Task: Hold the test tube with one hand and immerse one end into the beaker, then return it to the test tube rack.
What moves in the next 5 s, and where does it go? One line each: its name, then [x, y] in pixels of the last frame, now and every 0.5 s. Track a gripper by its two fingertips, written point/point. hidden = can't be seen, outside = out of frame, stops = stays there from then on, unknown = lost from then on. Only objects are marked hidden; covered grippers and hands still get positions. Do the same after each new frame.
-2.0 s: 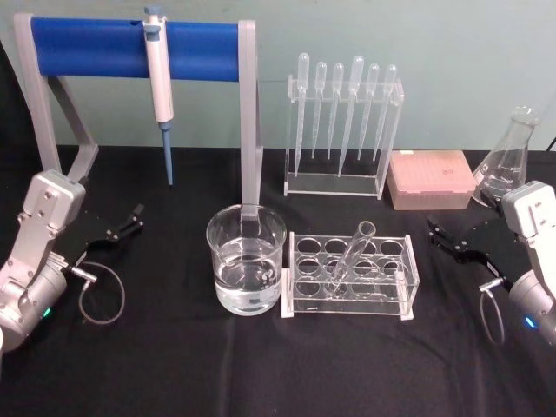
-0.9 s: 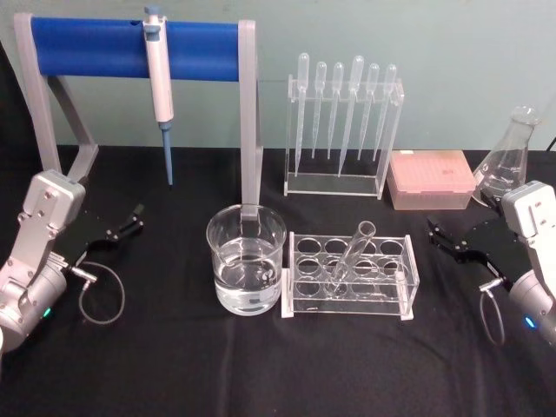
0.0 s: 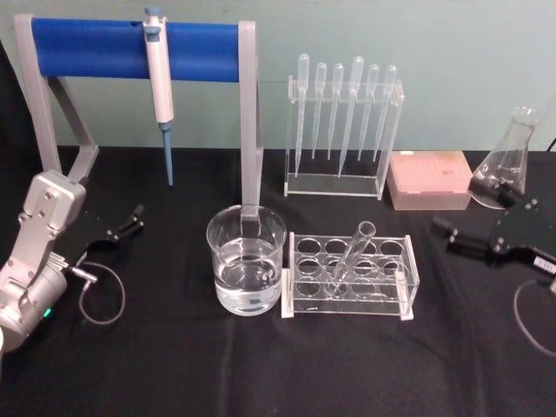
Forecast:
glass test tube: [350, 258] [350, 258] [350, 258] [350, 258] [350, 258] [350, 258] [352, 256] [354, 249] [356, 218] [358, 197] [358, 191]
robot's right gripper: [437, 222]/[474, 184] [397, 296]/[414, 245] [368, 285]/[384, 233] [346, 265]/[364, 215] [336, 262]/[355, 214] [337, 256]/[352, 218] [344, 244]/[349, 229] [346, 238]/[350, 226] [349, 205]/[352, 193] [347, 174]/[350, 161] [347, 173]/[350, 160]

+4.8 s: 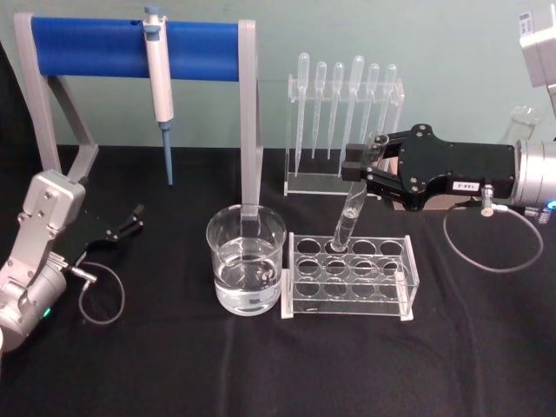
glass test tube: [358, 191] [358, 191] [358, 191] [358, 191] [358, 191] [358, 191] [346, 183] [334, 176] [317, 176] [292, 188] [268, 200]
robot's right gripper: [347, 174]/[350, 161] [347, 173]/[350, 160] [347, 173]/[350, 160] [347, 172]/[350, 160] [347, 173]/[350, 160] [347, 173]/[350, 160] [347, 173]/[350, 160] [344, 167]/[347, 154] [286, 137]/[289, 124] [245, 140]/[246, 127] [240, 175]/[242, 163]

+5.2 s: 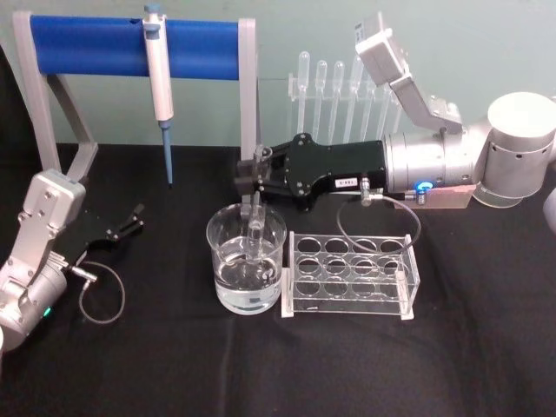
glass test tube: [258, 205] [254, 225] [253, 237] [252, 243] stops
robot's right gripper: [242, 189]/[243, 177] [236, 218]/[237, 205] [237, 225]/[239, 212] [236, 233]/[238, 220] stops

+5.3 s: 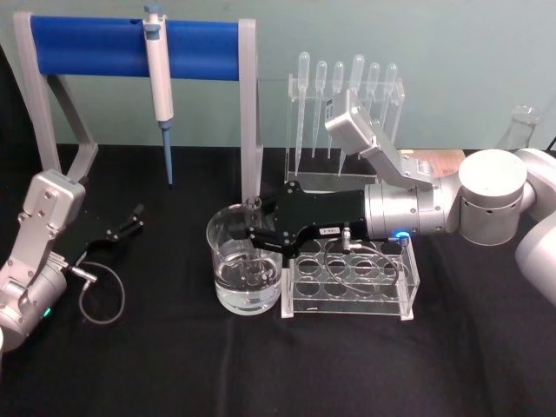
glass test tube: [252, 245] [252, 245] [252, 245] [252, 245] [252, 245] [252, 245] [252, 245] [252, 243] [252, 236] [253, 220] [257, 172]
robot's right gripper: [236, 234]/[238, 222] [236, 234]/[238, 222] [236, 234]/[238, 222] [236, 234]/[238, 222] [236, 234]/[238, 222] [236, 234]/[238, 222] [236, 234]/[238, 222] [236, 234]/[238, 222] [236, 234]/[238, 222] [236, 207]/[239, 194] [237, 155]/[239, 140]

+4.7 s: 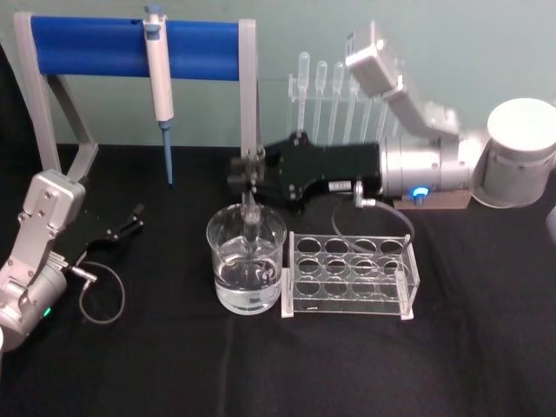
glass test tube: [252, 200] [261, 153] [303, 156] [348, 187] [359, 210] [359, 220] [359, 229] [358, 240] [353, 251] [350, 255] [351, 256]
robot's right gripper: [236, 187]/[238, 174] [243, 139]/[245, 124] [284, 139]/[287, 124] [334, 173]/[337, 157] [345, 199]/[348, 184] [342, 213]/[346, 199] [345, 220]/[349, 207] [348, 228]/[352, 215] [343, 241]/[347, 229] [340, 248]/[344, 235] [337, 253]/[345, 230]

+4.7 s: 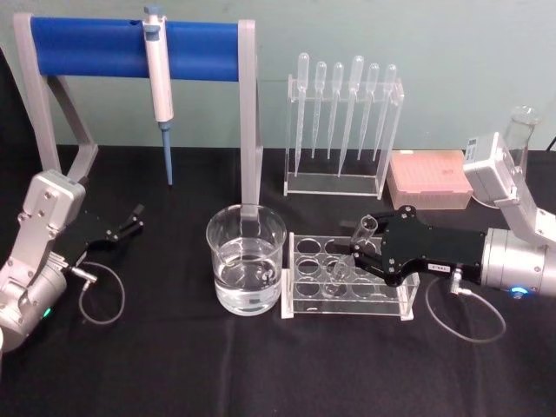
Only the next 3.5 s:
robot's right gripper: [340, 248]/[344, 235] [334, 253]/[347, 219] [353, 203]/[386, 147] [397, 169]/[447, 136] [408, 184]/[461, 164] [405, 192]/[456, 172] stops

